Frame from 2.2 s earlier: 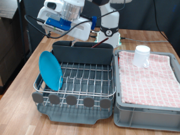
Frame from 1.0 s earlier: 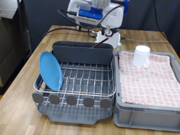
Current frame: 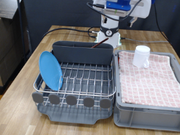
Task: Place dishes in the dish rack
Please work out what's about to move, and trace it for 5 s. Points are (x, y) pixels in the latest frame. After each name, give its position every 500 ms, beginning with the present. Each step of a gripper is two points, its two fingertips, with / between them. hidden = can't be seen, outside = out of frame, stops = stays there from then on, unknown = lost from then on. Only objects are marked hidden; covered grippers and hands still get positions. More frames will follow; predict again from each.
gripper: (105, 23)/(125, 26) (129, 19)/(149, 22) (142, 20)/(161, 22) (142, 29)/(160, 31) (144, 35)/(160, 35) (149, 44)/(165, 43) (151, 53)/(166, 52) (149, 60)/(164, 58) (147, 63)/(161, 60) (144, 64)/(158, 61) (147, 64)/(153, 63)

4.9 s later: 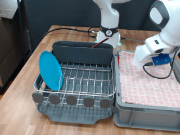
white mug: (141, 57) (143, 55) (144, 51) (142, 48) (136, 48) (129, 50) (121, 56) (114, 63) (112, 67) (111, 74) (108, 85)
gripper: (145, 64)/(155, 62) (149, 63)/(150, 63) (149, 58)/(150, 58) (151, 50)/(153, 50) (147, 50)/(149, 50) (129, 54)/(131, 55) (122, 60)/(124, 60) (119, 67)/(121, 68) (117, 71)/(119, 72) (115, 79)/(118, 79) (113, 89)/(115, 89)

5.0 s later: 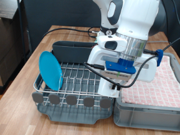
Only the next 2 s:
white mug: (108, 85) (106, 93) (105, 100) (105, 106) (105, 111)
gripper: (113, 89)/(115, 89) (111, 97)/(113, 97) (108, 106)/(110, 106) (108, 110)/(110, 110) (104, 106)/(119, 106)

